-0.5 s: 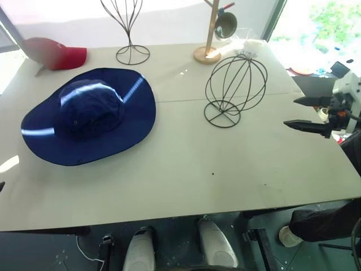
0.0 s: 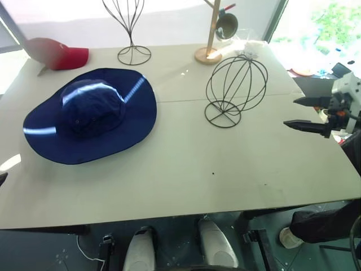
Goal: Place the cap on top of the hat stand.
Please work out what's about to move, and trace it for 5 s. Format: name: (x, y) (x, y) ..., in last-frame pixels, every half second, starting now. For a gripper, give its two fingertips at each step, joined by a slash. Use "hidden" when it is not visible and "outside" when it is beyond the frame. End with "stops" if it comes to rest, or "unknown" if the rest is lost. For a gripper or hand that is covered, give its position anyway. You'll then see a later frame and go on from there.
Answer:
navy blue wide-brimmed hat: (91, 115) (95, 114) (98, 113) (102, 110) (107, 99) (166, 69) (251, 46) (267, 80) (251, 101) stops
left gripper: (8, 173)/(1, 183) (45, 159)/(41, 169) (83, 145)/(80, 155) (93, 129)/(93, 136) (81, 118)/(84, 122) (131, 86)/(133, 89) (210, 65)/(210, 68) (230, 84)/(229, 87) (220, 102)/(219, 105) (215, 120)/(215, 123) (220, 108)/(218, 112)
right gripper: (293, 101)/(283, 123) (277, 107)/(270, 134) (260, 113)/(257, 146) (259, 112)/(256, 147) (271, 102)/(265, 137) outside outside outside outside outside (358, 123)/(347, 128)

